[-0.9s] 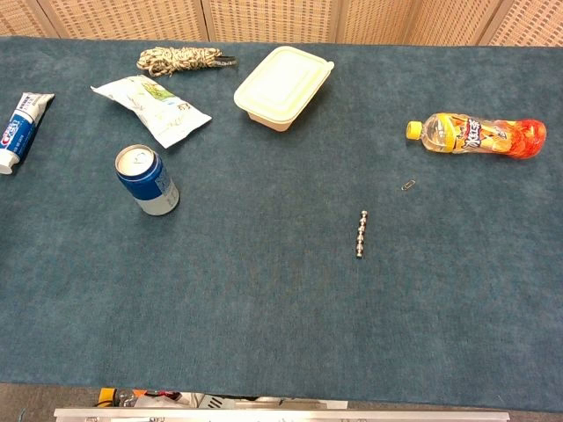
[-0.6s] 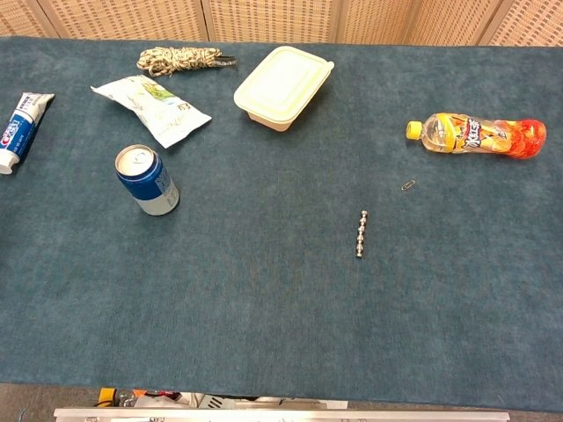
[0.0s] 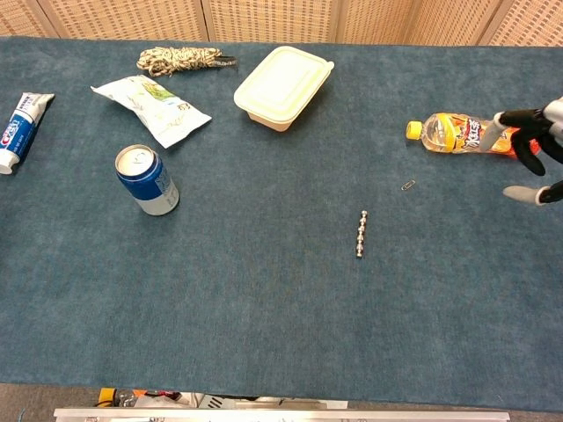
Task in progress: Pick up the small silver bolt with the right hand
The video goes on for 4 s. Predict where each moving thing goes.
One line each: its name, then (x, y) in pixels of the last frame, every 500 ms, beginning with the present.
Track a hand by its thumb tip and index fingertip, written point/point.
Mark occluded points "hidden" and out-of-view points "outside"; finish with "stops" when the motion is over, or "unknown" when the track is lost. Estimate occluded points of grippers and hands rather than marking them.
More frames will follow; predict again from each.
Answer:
small silver beaded bolt: (362, 234) (362, 234) (362, 234) (362, 234) (361, 233) (360, 230) (362, 221) (375, 197) (395, 168)
right robot hand: (505, 191)/(483, 149) (407, 238)/(386, 221) (382, 251)/(362, 240) (372, 252)/(354, 241) (367, 253)/(352, 244) (361, 249)/(351, 243) (361, 242)/(352, 235) (371, 219)/(364, 211) (387, 191)/(382, 181)

